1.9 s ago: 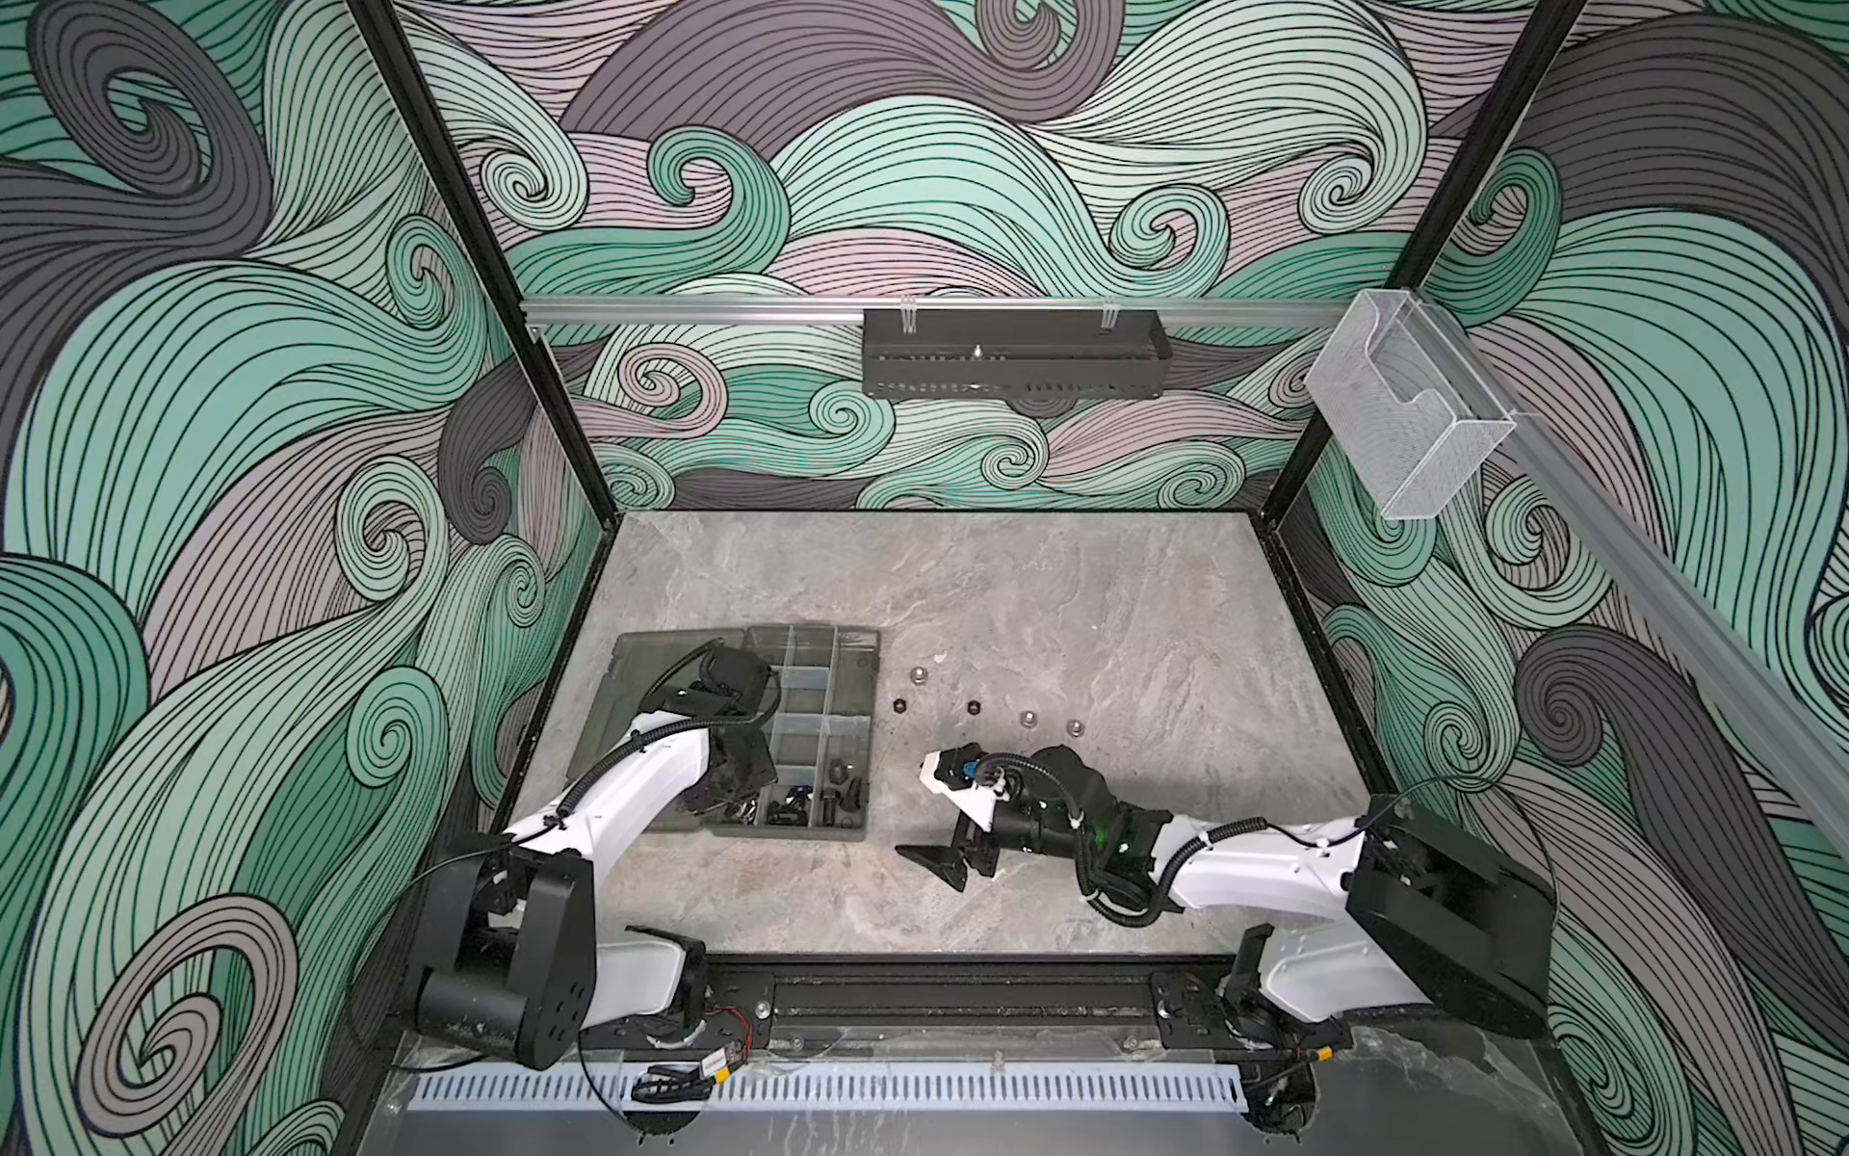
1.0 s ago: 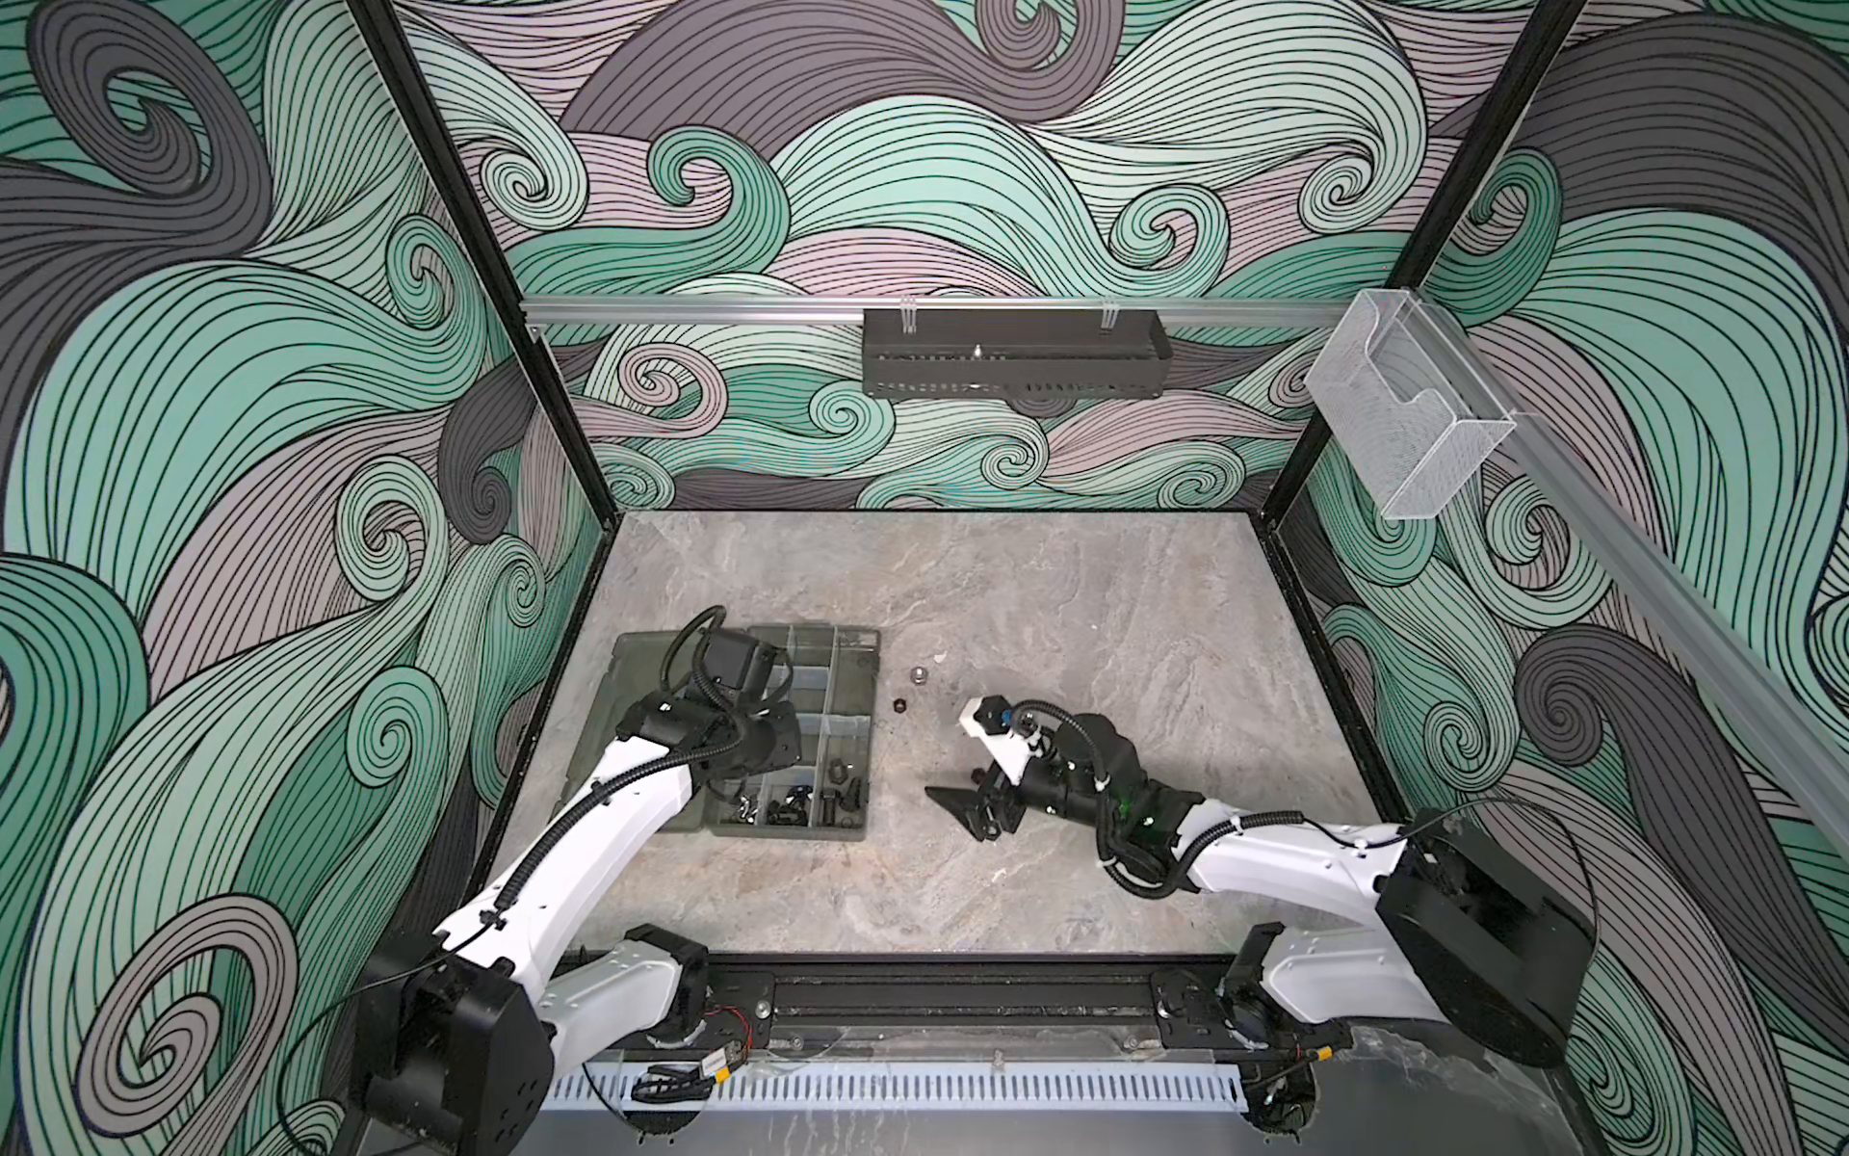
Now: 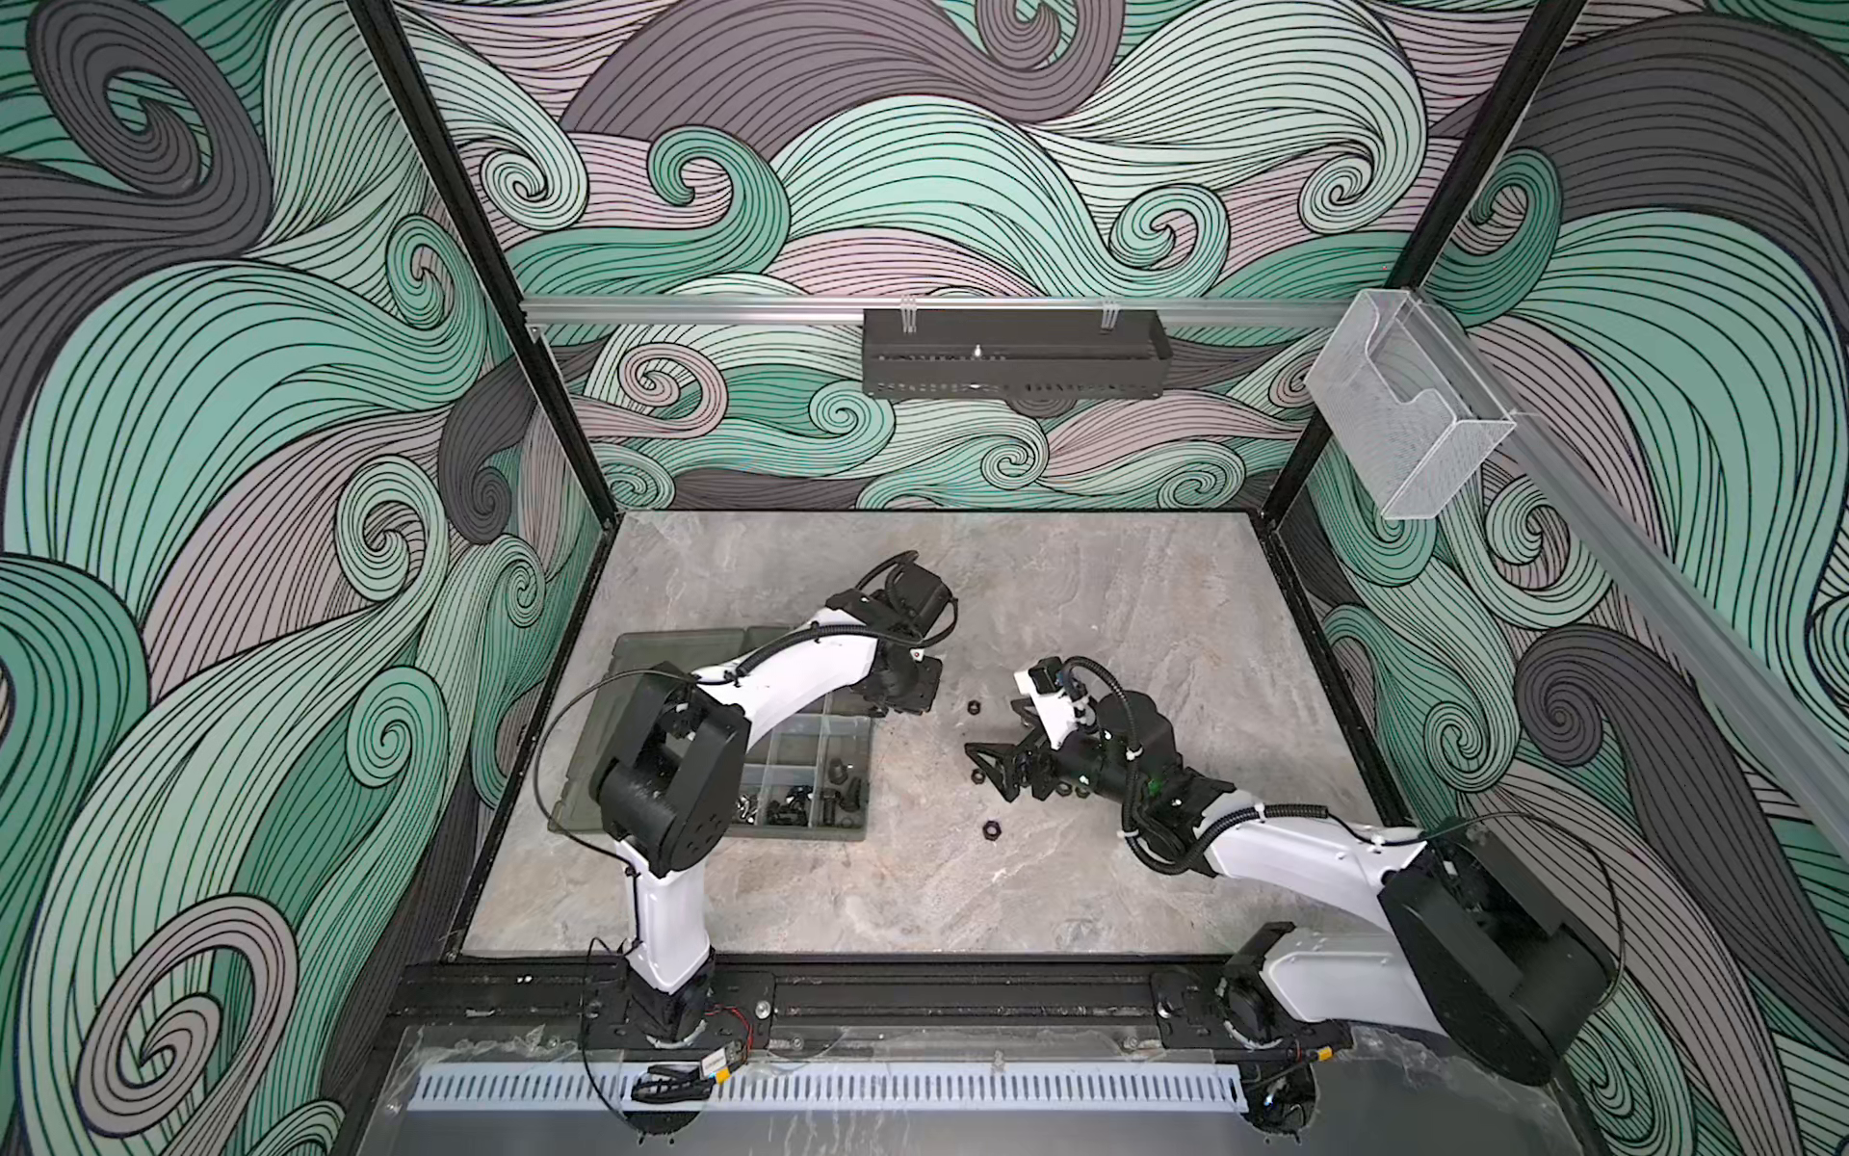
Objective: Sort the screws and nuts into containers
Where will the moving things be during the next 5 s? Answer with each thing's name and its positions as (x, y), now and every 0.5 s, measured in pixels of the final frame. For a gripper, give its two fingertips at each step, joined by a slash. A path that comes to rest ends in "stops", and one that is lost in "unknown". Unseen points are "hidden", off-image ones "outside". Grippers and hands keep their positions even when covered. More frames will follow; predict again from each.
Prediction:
small black nut: hidden (898, 705) (898, 705) (898, 705) (898, 705) (893, 705) (852, 728) hidden hidden hidden hidden
robot's left gripper: (899, 696)/(921, 702) (892, 696)/(911, 701) (892, 702)/(912, 705) (898, 707)/(915, 708) (904, 709)/(915, 711) (908, 699)/(917, 700) (868, 712)/(878, 713) (793, 742)/(803, 741) stops
robot's right gripper: (968, 747)/(1012, 706) (968, 748)/(1012, 707) (967, 750)/(1011, 709) (967, 751)/(1010, 709) (967, 751)/(1010, 709) (966, 754)/(1008, 711) (954, 770)/(988, 722) (933, 803)/(958, 743) stops

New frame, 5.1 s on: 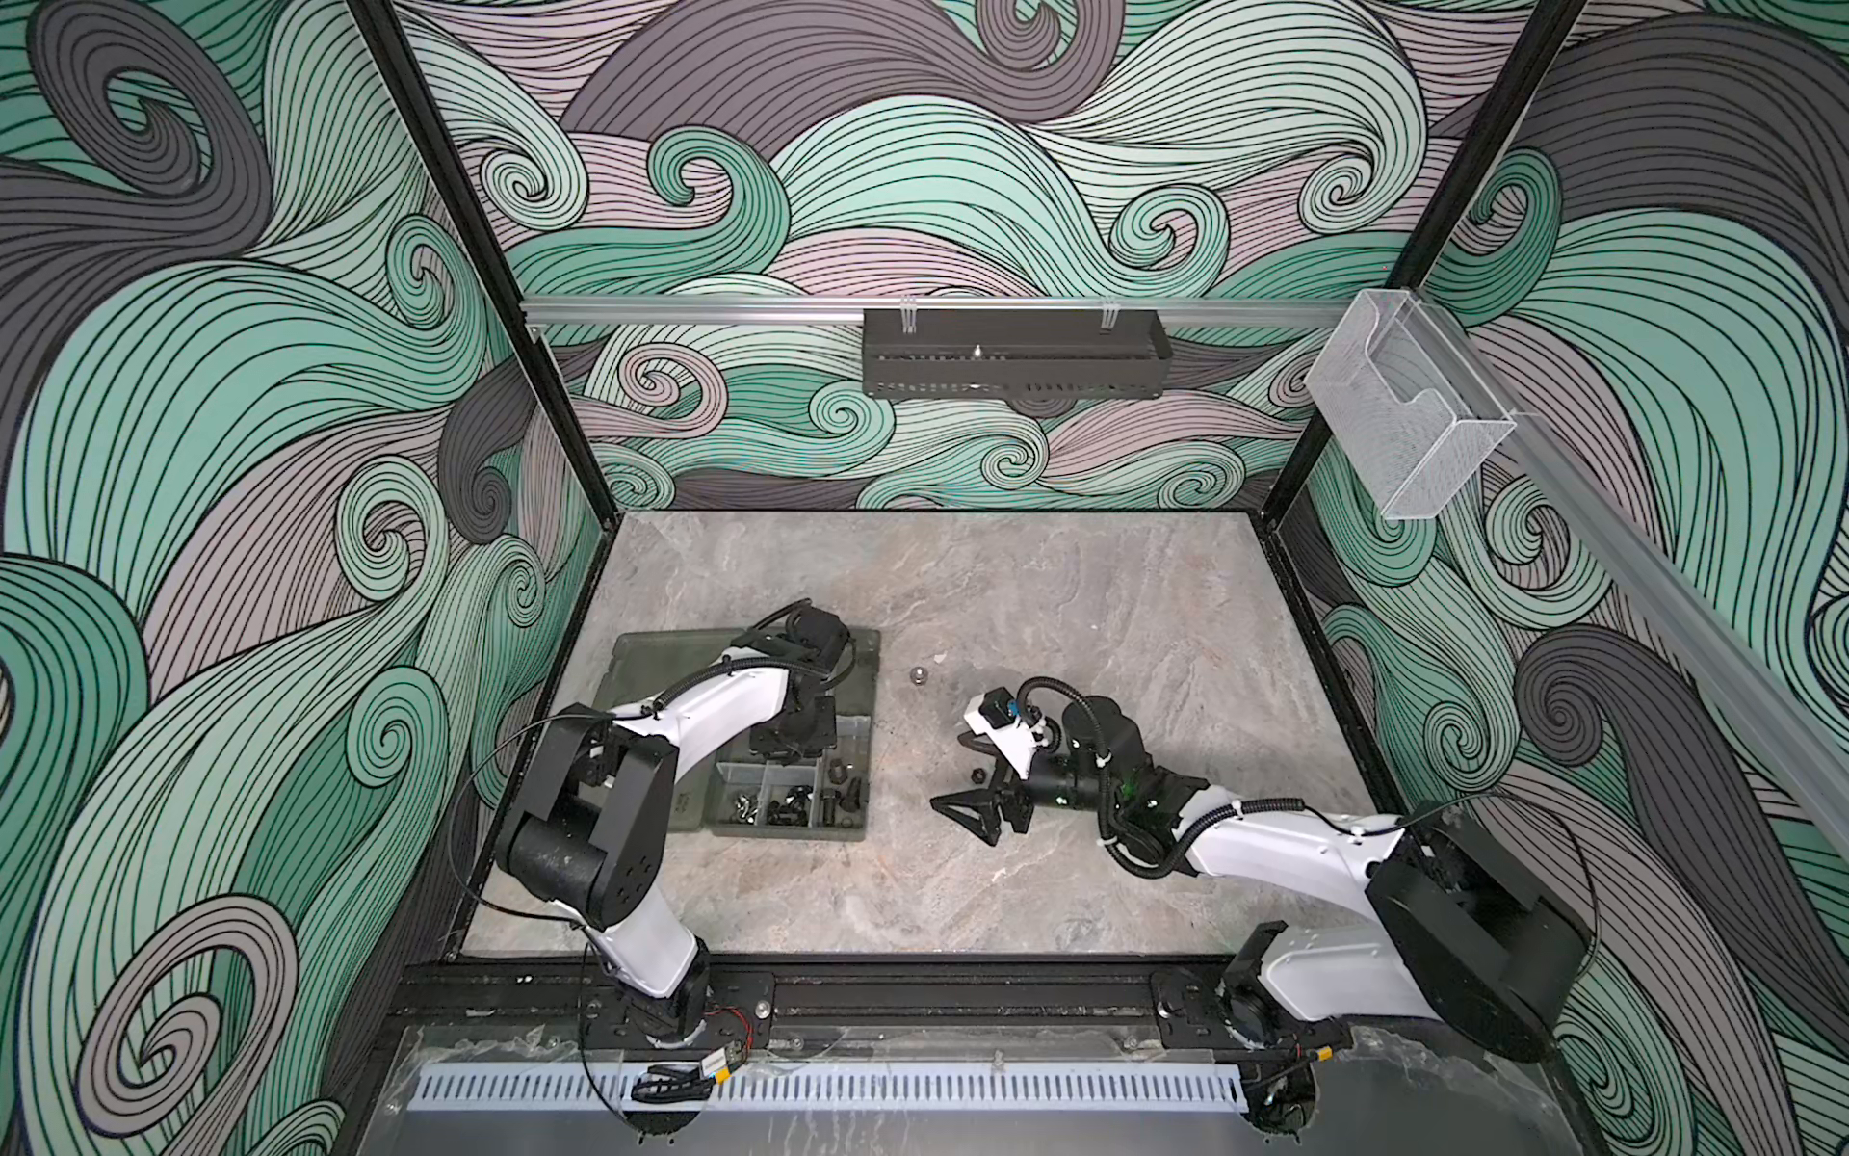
small black nut: hidden hidden (974, 708) hidden hidden hidden (949, 714) (922, 715) (846, 735) (796, 752) hidden
robot's left gripper: (790, 751)/(807, 750) (789, 748)/(808, 747) (882, 687)/(902, 687) (948, 710)/(968, 713) (967, 705)/(988, 708) (967, 703)/(983, 705) (959, 707)/(968, 708) (936, 696)/(944, 698) (863, 705)/(871, 705) (789, 735)/(798, 735) (789, 743)/(798, 743)
robot's right gripper: (933, 802)/(960, 742) (933, 802)/(960, 742) (957, 759)/(997, 716) (988, 726)/(1042, 693) (991, 725)/(1045, 694) (990, 728)/(1043, 696) (987, 733)/(1039, 701) (984, 740)/(1034, 707) (965, 757)/(1006, 717) (943, 778)/(976, 729) (942, 782)/(973, 731)

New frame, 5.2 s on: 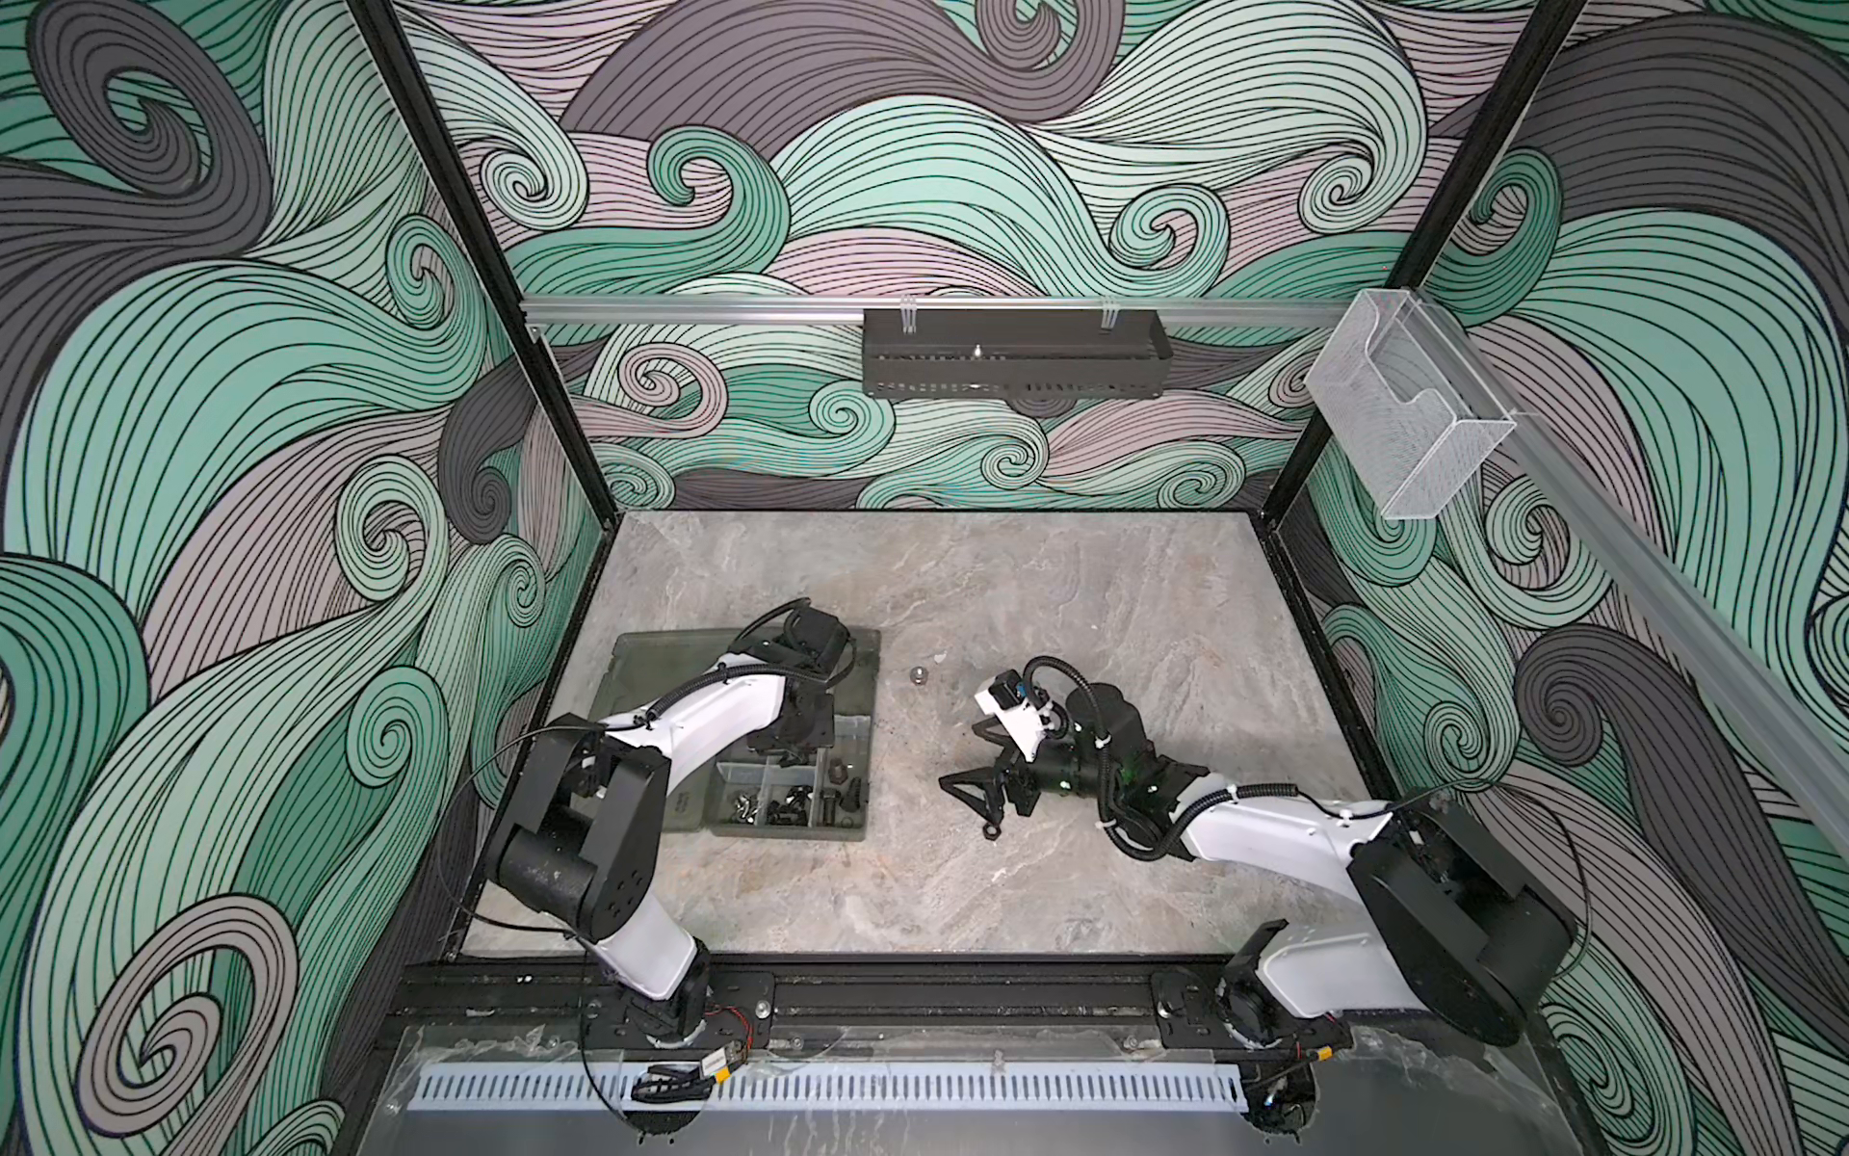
small black nut: hidden hidden hidden hidden (976, 775) hidden hidden (933, 784) (903, 774) (810, 758) (789, 760)
robot's left gripper: (790, 743)/(800, 743) (789, 745)/(805, 744) (793, 733)/(810, 732) (876, 740)/(895, 743) (951, 754)/(970, 762) (962, 783)/(981, 793) (972, 770)/(990, 781) (963, 767)/(973, 774) (944, 734)/(955, 739) (836, 720)/(847, 722) (793, 736)/(805, 736)
robot's right gripper: (941, 782)/(973, 732) (937, 783)/(968, 733) (936, 781)/(967, 732) (939, 778)/(971, 728) (976, 807)/(1012, 757) (1012, 833)/(1049, 777) (1013, 832)/(1050, 775) (1011, 836)/(1049, 780) (998, 839)/(1032, 783) (979, 852)/(1009, 790) (954, 861)/(985, 792)

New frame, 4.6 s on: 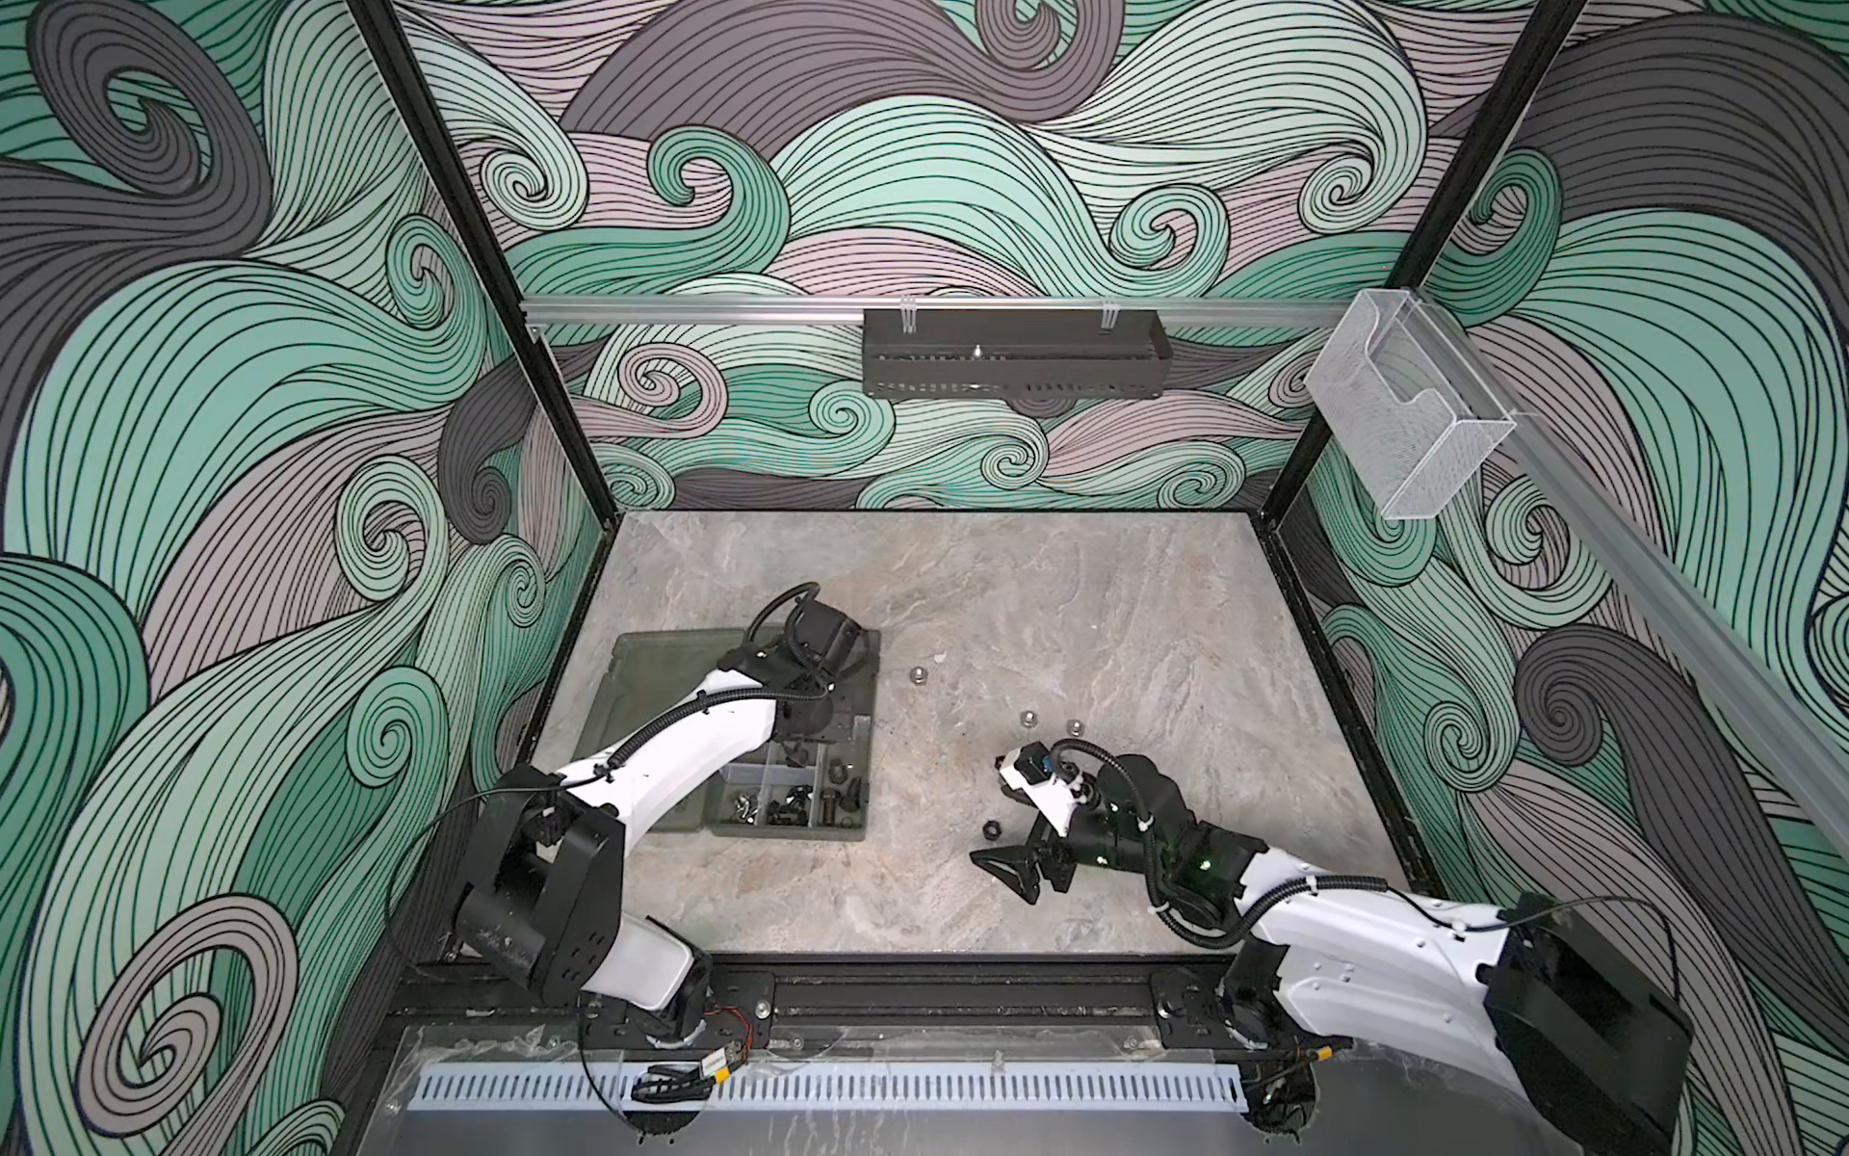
black hex nut: hidden hidden (1003, 763) (1003, 763) hidden (1003, 763) (1003, 763) hidden (976, 772) (954, 779) (924, 779)
robot's left gripper: (819, 722)/(830, 722) (791, 738)/(802, 738) (787, 751)/(800, 751) (784, 752)/(802, 752) (786, 744)/(804, 743) (807, 729)/(826, 729) (923, 749)/(943, 752) (988, 750)/(1009, 754) (993, 758)/(1013, 763) (969, 761)/(982, 766) (934, 764)/(946, 767)
robot's right gripper: (972, 856)/(1003, 793) (952, 866)/(981, 796) (952, 868)/(981, 796) (952, 869)/(981, 798) (952, 868)/(982, 797) (966, 848)/(1002, 778) (1016, 782)/(1067, 741) stops

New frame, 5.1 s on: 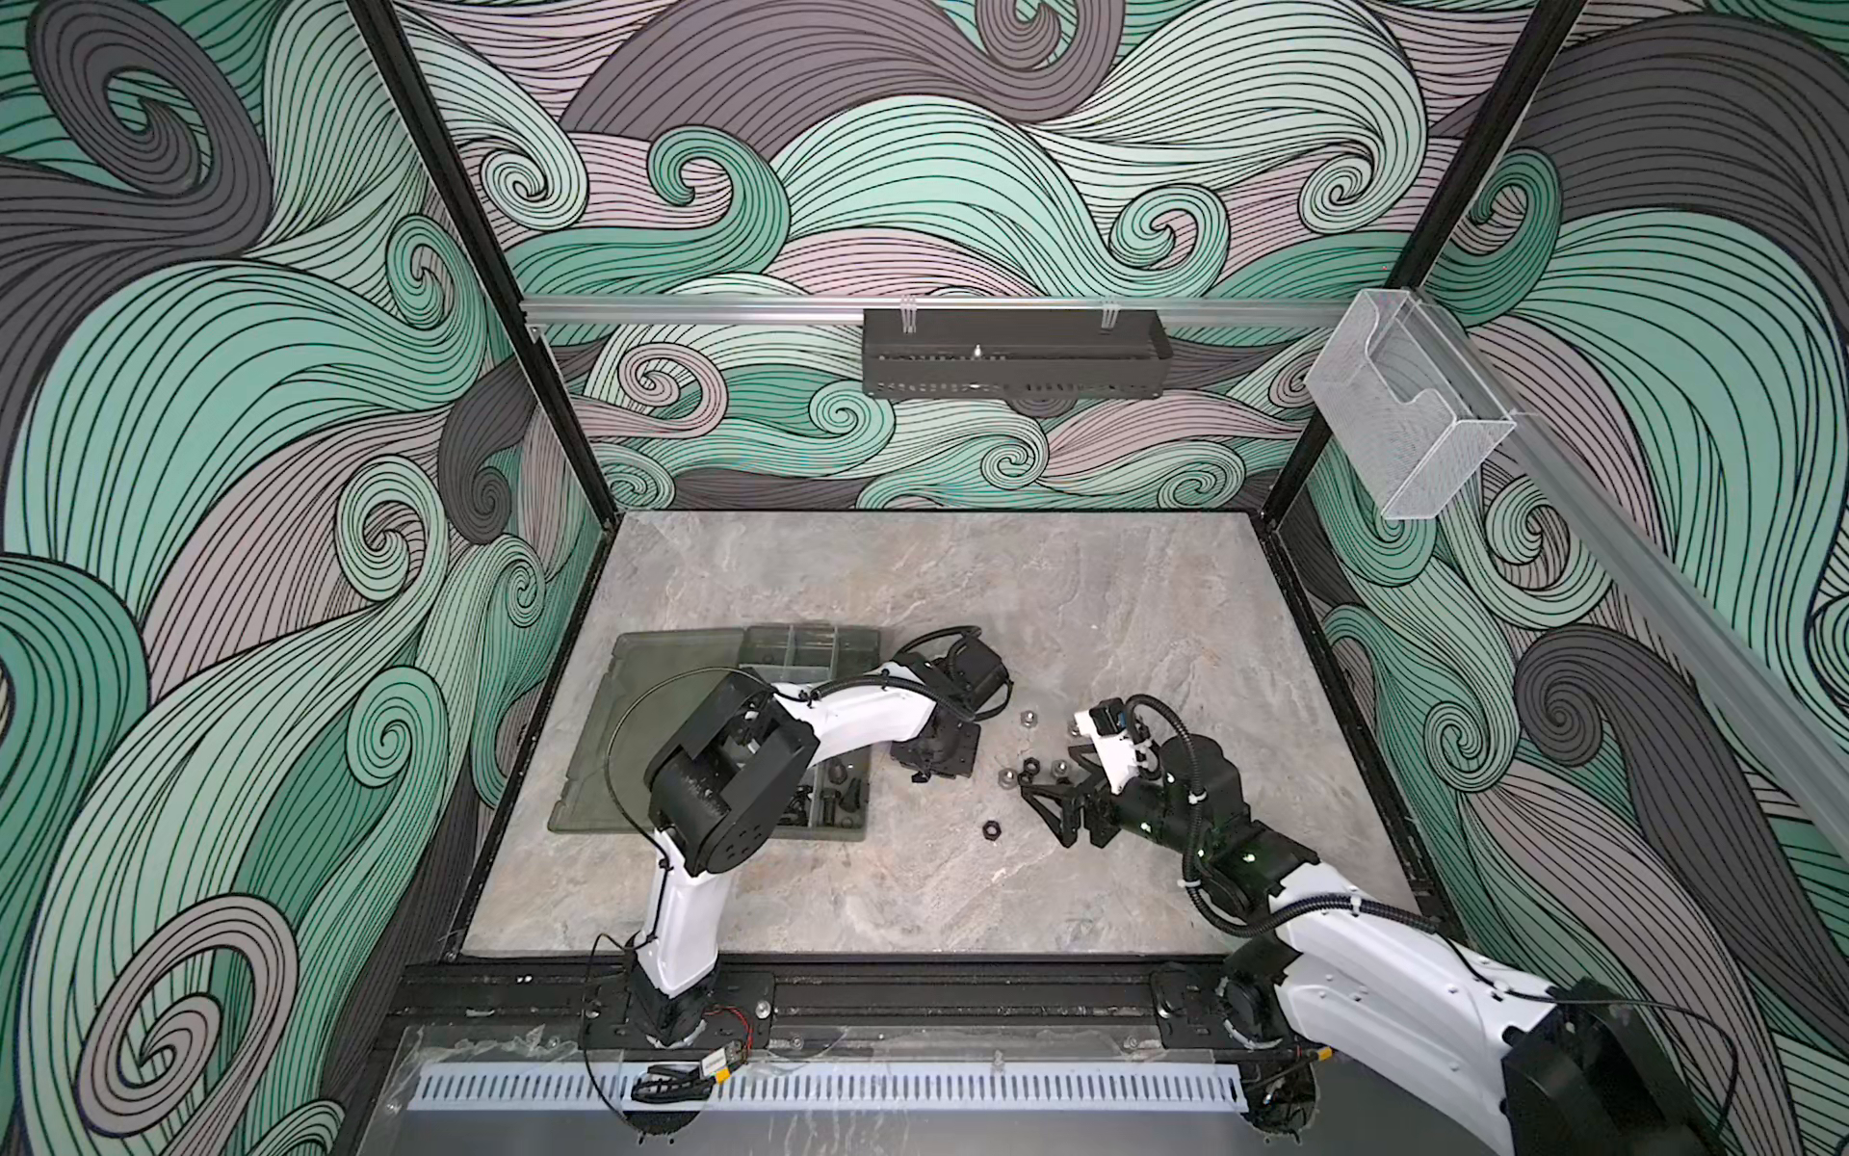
black hex nut: (919, 777) (910, 763) (819, 752) (783, 756) (777, 760) (779, 758) (780, 757) hidden hidden hidden hidden
robot's left gripper: (934, 764)/(946, 766) (931, 741)/(943, 743) (853, 720)/(865, 721) (793, 734)/(805, 733) (790, 739)/(801, 738) (779, 750)/(793, 749) (781, 737)/(802, 735) (809, 737)/(831, 737) (906, 773)/(928, 780) (973, 820)/(996, 829) (988, 821)/(1013, 831)
robot's right gripper: (1023, 790)/(1069, 753) (1019, 794)/(1063, 756) (994, 818)/(1028, 770) (967, 857)/(994, 788) (964, 875)/(990, 793) (963, 880)/(988, 799) (972, 870)/(1000, 786) (1001, 857)/(1038, 780) (1011, 847)/(1050, 785) (1023, 855)/(1059, 801) (1037, 858)/(1071, 803)

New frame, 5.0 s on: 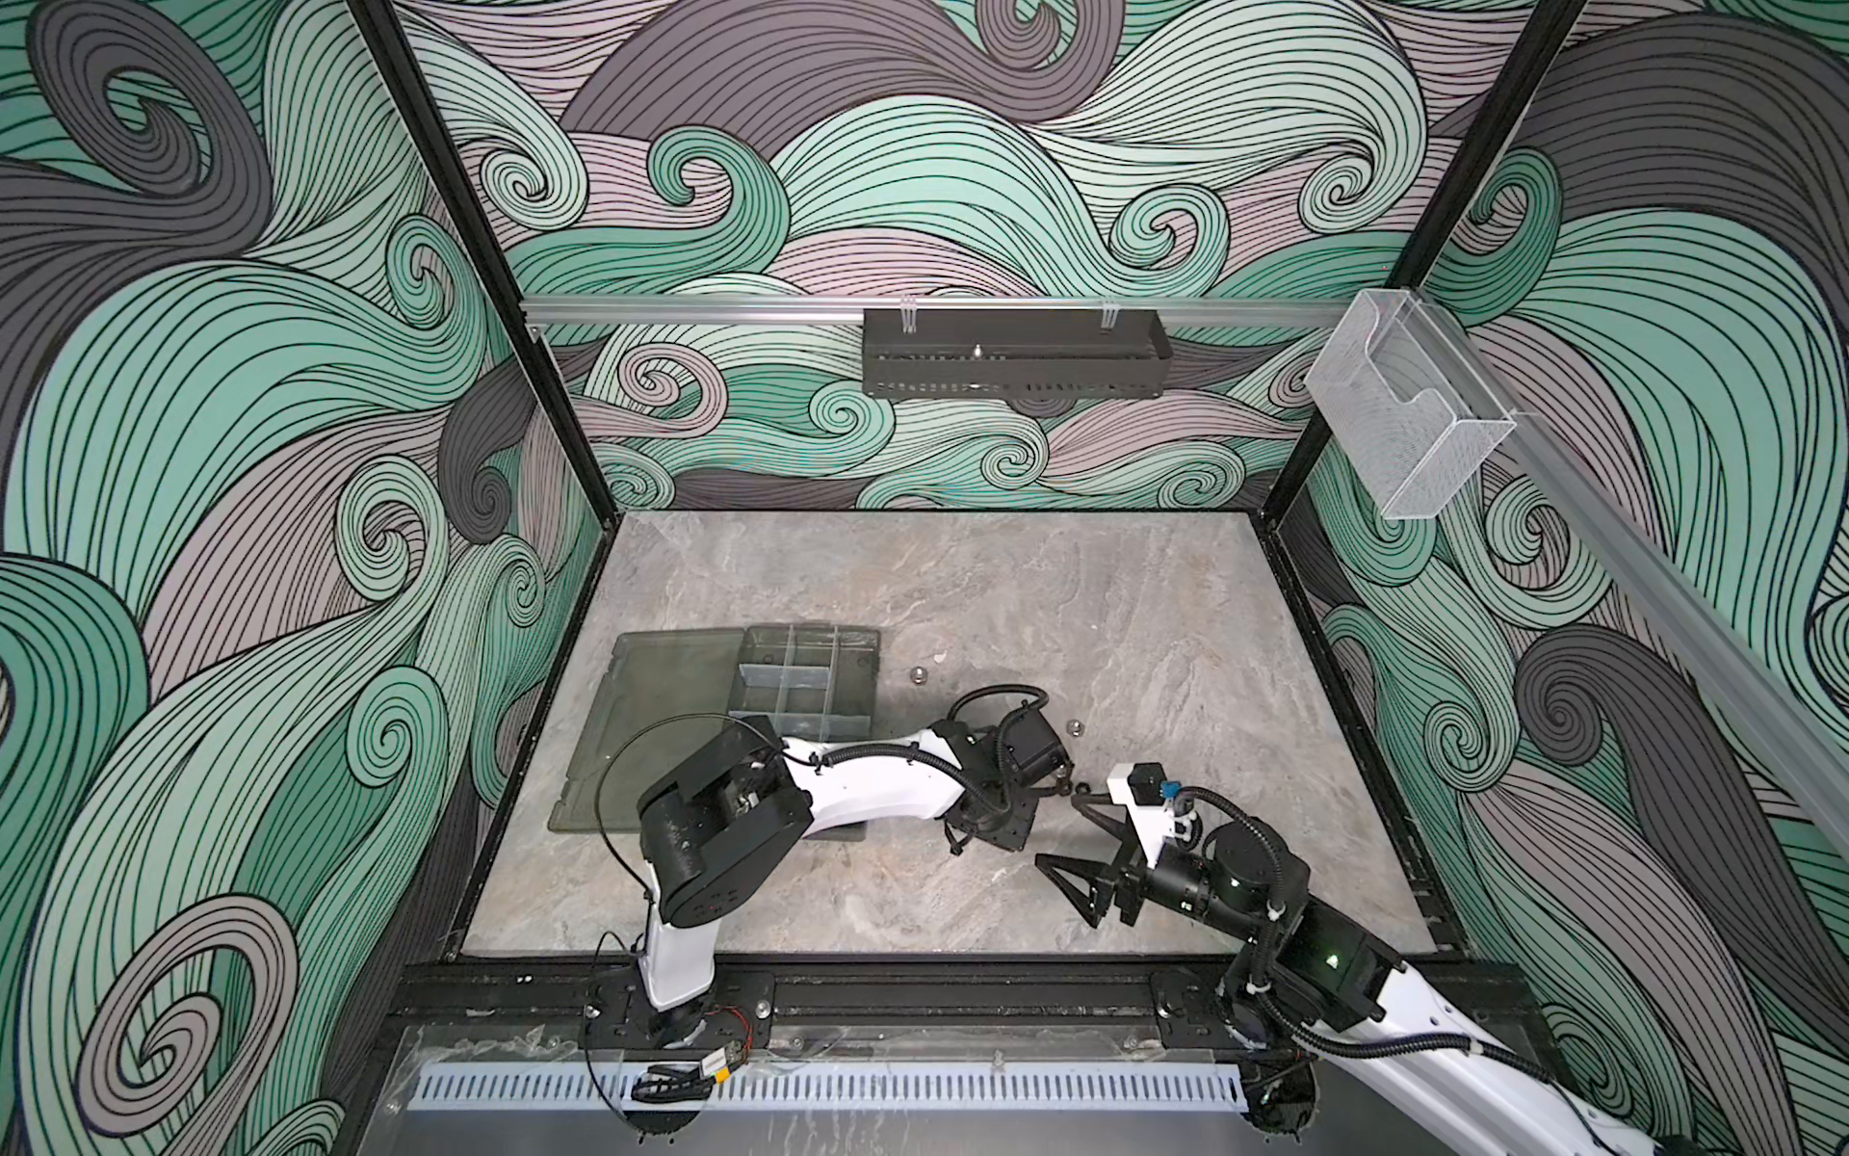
black hex nut: hidden (962, 847) (959, 847) (936, 830) (913, 809) (861, 795) (810, 780) (769, 768) stops
robot's left gripper: (988, 821)/(1013, 831) (984, 823)/(1008, 833) (980, 820)/(996, 826) (941, 803)/(954, 807) (938, 777)/(951, 780) (894, 748)/(907, 750) (807, 733)/(821, 732) (786, 738)/(800, 737) (786, 743)/(800, 742) (781, 744)/(799, 743) (792, 726)/(811, 724)
robot's right gripper: (1037, 858)/(1071, 803) (1036, 859)/(1071, 804) (1035, 859)/(1070, 806) (1033, 858)/(1069, 804) (1028, 857)/(1065, 805) (1005, 839)/(1046, 787) (941, 799)/(976, 741) (922, 820)/(950, 751) (918, 821)/(945, 750) (918, 826)/(943, 755) (936, 827)/(964, 761)

